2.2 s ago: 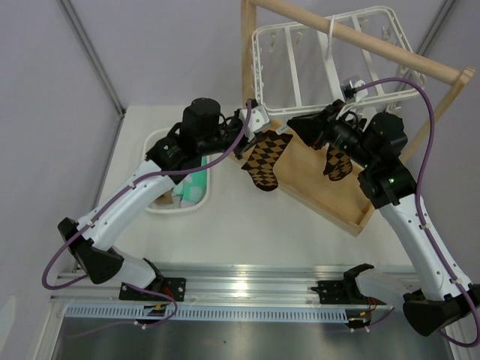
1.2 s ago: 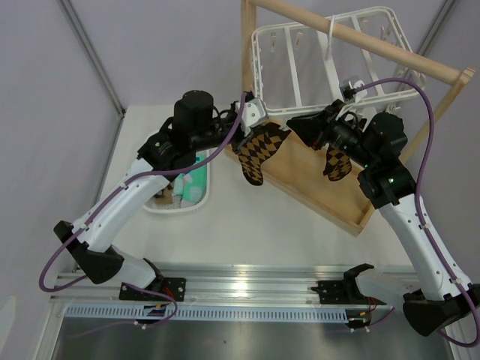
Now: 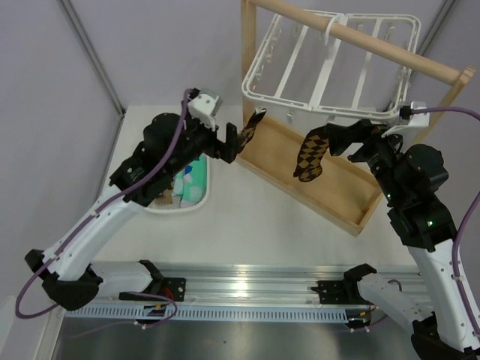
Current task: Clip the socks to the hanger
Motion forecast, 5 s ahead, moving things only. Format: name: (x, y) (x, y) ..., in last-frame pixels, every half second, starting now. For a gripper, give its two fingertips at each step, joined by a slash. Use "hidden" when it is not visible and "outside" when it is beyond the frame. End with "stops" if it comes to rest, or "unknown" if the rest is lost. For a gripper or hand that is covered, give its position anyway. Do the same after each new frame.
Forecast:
white clip hanger: (332, 64) (326, 62) (328, 63) (326, 63) (323, 64) (325, 59) (326, 56) (321, 55) (318, 58) stops
dark brown argyle sock: (249, 131) (259, 149) (257, 144) (264, 154) (248, 132) (244, 111) (241, 109) (245, 112) (249, 124) (249, 136) (252, 140)
dark brown argyle sock: (311, 153) (311, 159) (314, 153) (325, 156) (301, 154) (276, 150) (278, 148) (290, 152) (301, 153) (305, 151) (310, 151)
robot's left gripper: (216, 121)/(244, 136) (195, 133)/(225, 140) (194, 137)/(224, 144) (191, 137)/(221, 145) (190, 138)/(220, 145) (188, 139)/(219, 147) (188, 143)/(218, 150) (215, 145)/(242, 153) (225, 128)/(253, 135) (216, 106)/(246, 110) (212, 89)/(243, 91)
robot's right gripper: (329, 124)/(357, 125) (353, 126)/(384, 132) (346, 119)/(374, 124) (352, 119)/(360, 120) (329, 128)/(333, 127) (285, 133)/(290, 132) (241, 146)/(258, 139) (291, 137)/(319, 129) (335, 125)/(367, 126) (349, 122)/(380, 127) (349, 125)/(378, 129)

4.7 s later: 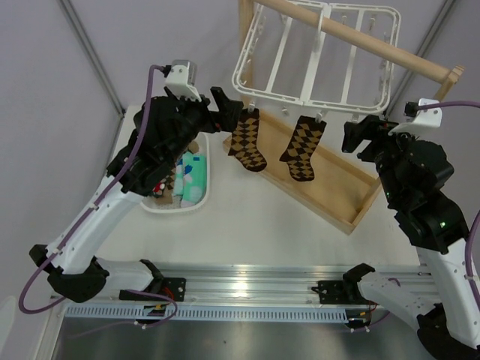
white clip hanger: (317, 56) (317, 56) (317, 58) (318, 59) (318, 60) (317, 62) (315, 64) (312, 64) (309, 63) stops
dark brown argyle sock: (303, 148) (312, 152) (304, 148) (302, 148) (296, 147) (293, 147) (291, 146) (298, 146) (309, 146) stops
robot's left gripper: (210, 99)/(241, 102) (215, 83)/(246, 84) (224, 119)/(250, 124) (251, 119)/(273, 129) (260, 112)/(282, 123) (260, 98)/(276, 105) (271, 103)/(274, 105) (275, 109)/(278, 111) (280, 114)/(283, 117) stops
robot's right gripper: (349, 122)/(379, 127) (353, 126)/(383, 130) (342, 129)/(370, 129) (335, 133)/(363, 131) (339, 138)/(367, 133) (339, 140)/(367, 134) (331, 139)/(358, 130) (294, 123)/(315, 112) (275, 114)/(294, 107) (271, 114)/(289, 109) (269, 111)/(283, 108)

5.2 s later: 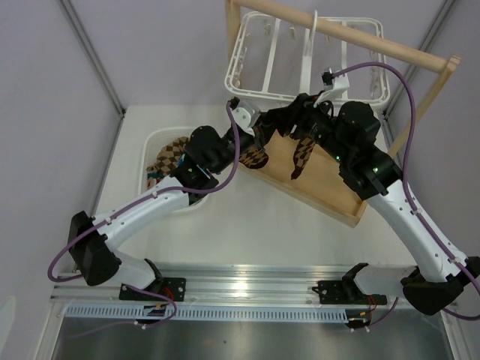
dark brown argyle sock: (251, 140) (251, 140) (250, 143) (254, 147) stops
dark brown argyle sock: (305, 148) (307, 145) (307, 149) (315, 148) (312, 152) (315, 148) (312, 151) (316, 148) (313, 150) (317, 149) (311, 151)
dark green reindeer sock: (158, 186) hidden hidden (158, 186) (158, 186) (158, 186) (158, 186) (158, 186) (158, 186) (158, 186) (156, 176)
robot's left gripper: (281, 114)/(284, 117) (267, 114)/(285, 132) (193, 133)/(221, 135) (170, 180)/(194, 172) (157, 186)/(176, 178) (152, 187)/(168, 182) (153, 187)/(163, 185) (152, 186)/(161, 184) (152, 186)/(157, 185) (156, 188)/(158, 187) (158, 165)/(158, 165)
robot's right gripper: (271, 110)/(283, 108) (281, 105)/(284, 105) (284, 107)/(287, 107) (287, 108)/(291, 108) stops

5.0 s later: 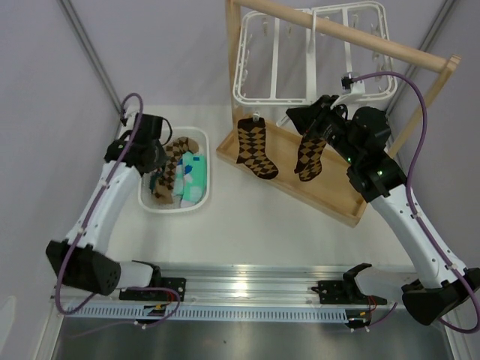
dark brown argyle sock: (255, 149) (256, 151) (260, 150) (266, 146) (257, 145) (259, 145) (262, 143) (245, 147) (246, 141) (244, 139) (241, 137)
dark brown argyle sock: (311, 151) (319, 149) (311, 151) (318, 149) (312, 150) (318, 149) (313, 150) (306, 151) (306, 148) (300, 149) (296, 150)
dark green reindeer sock: (156, 175) (212, 152) (249, 150) (262, 153) (260, 157) (264, 152) (267, 152) (280, 143) (276, 140) (269, 139) (267, 138)
robot's left gripper: (158, 162)/(158, 162) (205, 138)/(205, 138) (258, 131)/(258, 131) (276, 129)/(276, 129) (275, 126)/(275, 126) (279, 123)/(279, 123) (282, 122)/(282, 122) (267, 125)/(288, 124) (220, 130)/(248, 129) (221, 145)/(250, 146) (228, 146)/(255, 151)
robot's right gripper: (289, 110)/(292, 110) (290, 110)/(292, 110) (289, 110)/(292, 110) (289, 110)/(292, 110) (289, 110)/(292, 110) (290, 111)/(293, 110) (288, 114)/(300, 112) (293, 119)/(314, 115) (333, 118)/(359, 121) (335, 122)/(361, 126) (316, 119)/(338, 120)

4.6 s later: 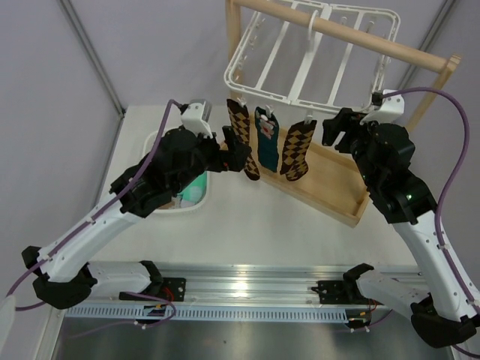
white clip hanger: (311, 57) (312, 56) (309, 56) (311, 56) (311, 56) (311, 56) (310, 56) (311, 56) (309, 58) (319, 61) (327, 57)
dark brown argyle sock: (242, 139) (241, 136) (241, 134) (242, 135) (237, 134) (245, 135) (239, 137) (242, 136) (236, 131) (237, 123) (245, 119)
dark brown argyle sock: (298, 150) (296, 150) (296, 151) (302, 151) (301, 149) (304, 144) (300, 146) (301, 147) (290, 150) (283, 148) (282, 150)
dark green reindeer sock: (267, 139) (266, 137) (266, 139) (272, 141) (264, 137) (273, 139) (266, 137) (268, 137) (262, 132) (258, 127) (262, 125)
robot's left gripper: (221, 146)/(250, 148) (234, 146)/(261, 153) (254, 139)/(280, 152) (269, 140)/(294, 156) (302, 134)/(328, 152) (318, 120)/(345, 139) (326, 111)/(351, 126) (332, 116)/(347, 125) (328, 127)/(332, 130) (324, 127)/(327, 130) (324, 131)/(327, 134)
robot's right gripper: (327, 121)/(352, 124) (312, 120)/(333, 121) (291, 127)/(310, 125) (307, 125)/(328, 125) (335, 125)/(357, 126) (338, 130)/(360, 131) (341, 131)/(363, 132) (344, 133)/(365, 134) (332, 131)/(353, 131) (315, 125)/(335, 124) (310, 123)/(328, 121)

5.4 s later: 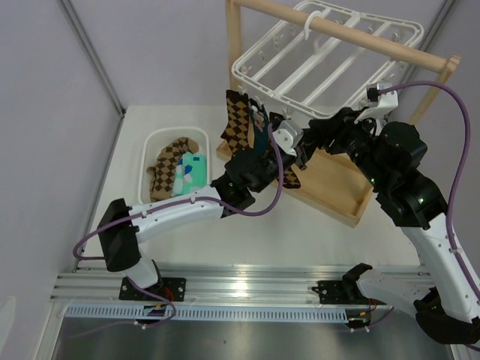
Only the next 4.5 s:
mint green patterned sock: (193, 180) (193, 180) (193, 180) (193, 180) (192, 178) (181, 159) (179, 173) (179, 172) (180, 152) (181, 123)
tan argyle sock: (167, 173) (167, 173) (167, 173) (167, 173) (168, 173) (163, 160) (160, 173) (161, 174) (161, 157) (165, 137)
robot's left gripper: (323, 130)/(326, 133) (291, 136)/(315, 155) (189, 157)/(217, 154) (158, 193)/(181, 182) (172, 194)/(187, 187) (171, 158)/(171, 158) (168, 168)/(168, 168) (165, 169)/(165, 169) (166, 146)/(166, 146) (168, 118)/(168, 118)

